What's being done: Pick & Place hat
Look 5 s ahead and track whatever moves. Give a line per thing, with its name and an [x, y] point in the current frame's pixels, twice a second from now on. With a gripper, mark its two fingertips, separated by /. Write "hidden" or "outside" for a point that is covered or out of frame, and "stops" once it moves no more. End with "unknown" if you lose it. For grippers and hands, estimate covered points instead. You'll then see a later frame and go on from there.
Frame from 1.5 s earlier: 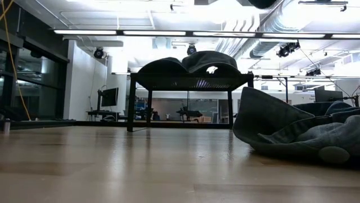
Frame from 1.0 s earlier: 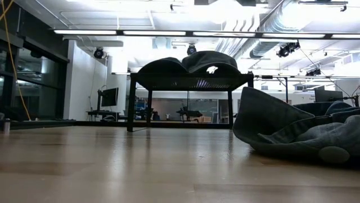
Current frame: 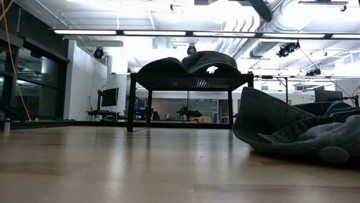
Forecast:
navy blue baseball cap: [258, 6] [240, 5] [221, 4] [207, 3] [196, 3] [174, 6] [164, 12] [161, 17] [167, 21] [165, 13] [162, 4]

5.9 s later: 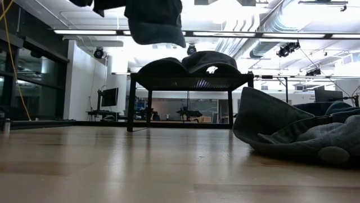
navy blue baseball cap: [155, 17] [157, 22] [161, 27] [161, 28] [159, 35] [159, 37] [162, 41] [165, 47] [166, 50] [166, 53] [166, 56]
robot's left gripper: outside outside [167, 1]/[167, 1] [168, 2]/[168, 2] [167, 10]/[167, 10] [164, 11]/[164, 11] [169, 23]/[169, 23] [171, 30]/[171, 30] [168, 47]/[168, 46] [167, 50]/[167, 49] [166, 50]/[169, 42]

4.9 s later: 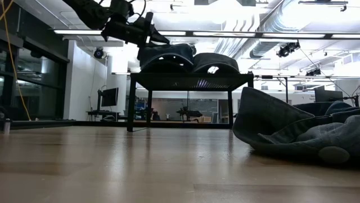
gray baseball cap: [301, 129] [301, 129] [301, 129] [301, 129] [301, 129] [301, 129] [301, 129] [301, 129] [301, 119] [301, 106] [287, 55]
robot's left gripper: [167, 49]/[169, 42] [165, 49]/[169, 39] [164, 27]/[167, 16] [168, 11]/outside [172, 9]/outside [172, 12]/outside [171, 19]/[173, 5] [172, 19]/[173, 4] [172, 19]/[173, 4] [172, 19]/[173, 4] [173, 4]/outside
robot's right gripper: outside outside outside outside [319, 8]/[335, 20] outside outside outside outside outside outside

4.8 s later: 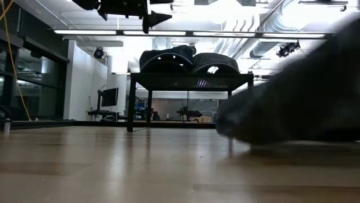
gray baseball cap: [301, 99] [266, 26] [254, 9] [256, 6] [258, 5] [257, 5] [254, 4] [250, 5] [229, 9] [208, 13] [197, 15]
robot's left gripper: [172, 16]/[173, 1] outside outside outside outside outside outside outside outside stops

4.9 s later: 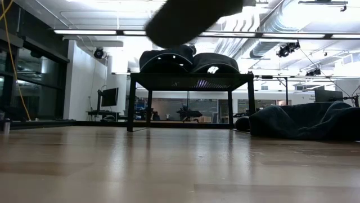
gray baseball cap: [191, 17] [222, 9] [212, 11] [207, 13] [207, 14] [204, 15] [206, 12] [204, 5] hidden [222, 14] [217, 19]

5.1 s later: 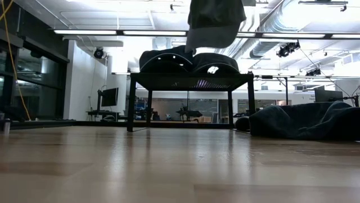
gray baseball cap: [215, 21] [216, 31] [218, 41] [217, 48] [218, 52] [219, 53] [223, 43] [223, 29] [224, 16] [222, 12] [217, 20]
robot's right gripper: outside outside [212, 10]/[211, 11] [209, 27]/[209, 28] [215, 39]/[216, 40] [217, 39]/[218, 40] [221, 15]/[222, 15] outside outside outside outside

